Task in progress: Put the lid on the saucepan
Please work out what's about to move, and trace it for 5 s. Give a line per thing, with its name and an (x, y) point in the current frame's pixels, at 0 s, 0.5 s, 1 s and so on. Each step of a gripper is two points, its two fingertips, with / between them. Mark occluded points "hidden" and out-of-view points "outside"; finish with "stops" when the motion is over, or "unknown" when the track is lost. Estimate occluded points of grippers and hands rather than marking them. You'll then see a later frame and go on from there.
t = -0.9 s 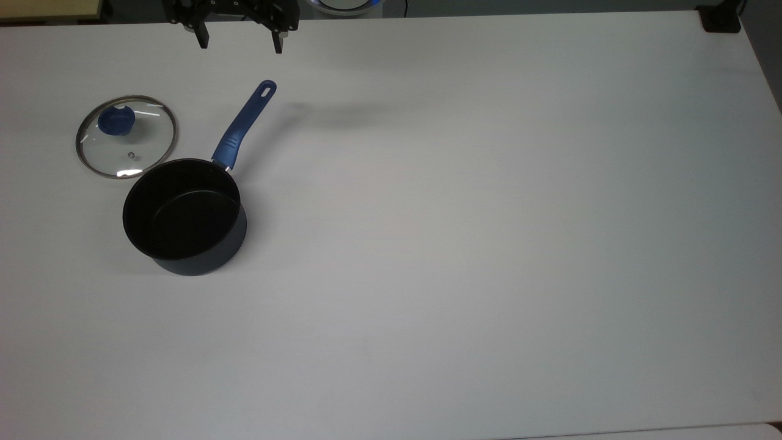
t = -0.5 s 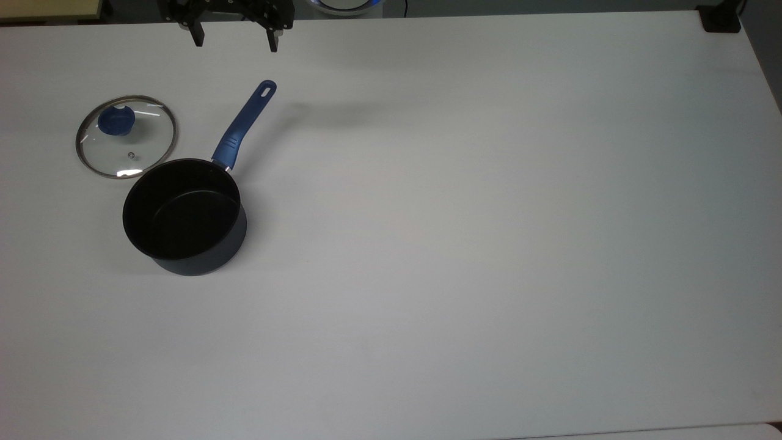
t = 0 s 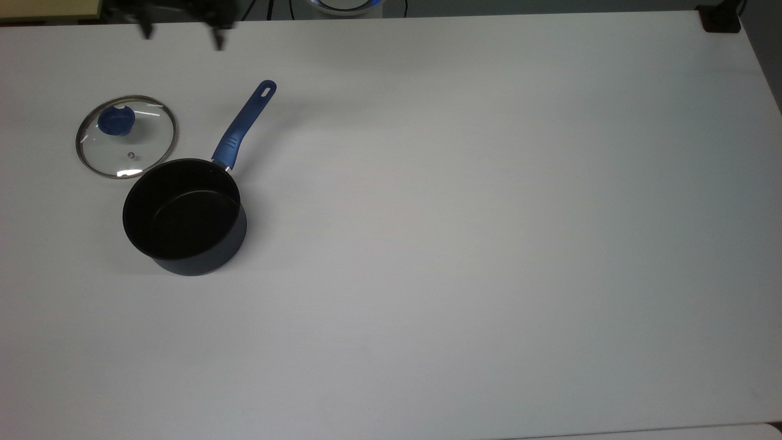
glass lid with blue knob: (126, 136) (126, 136) (126, 136) (126, 136) (126, 130) (115, 116) (108, 127) (172, 188) (181, 198) (176, 205) (175, 208)
gripper: (155, 37)/(220, 48) (78, 66)/(132, 81) (79, 104)/(129, 118) (89, 123)/(139, 136) (99, 128)/(133, 136) (83, 103)/(119, 110) (69, 114)/(109, 121) (138, 180)/(179, 185) (148, 195)/(188, 199) (143, 202)/(183, 208) (129, 197)/(189, 209)

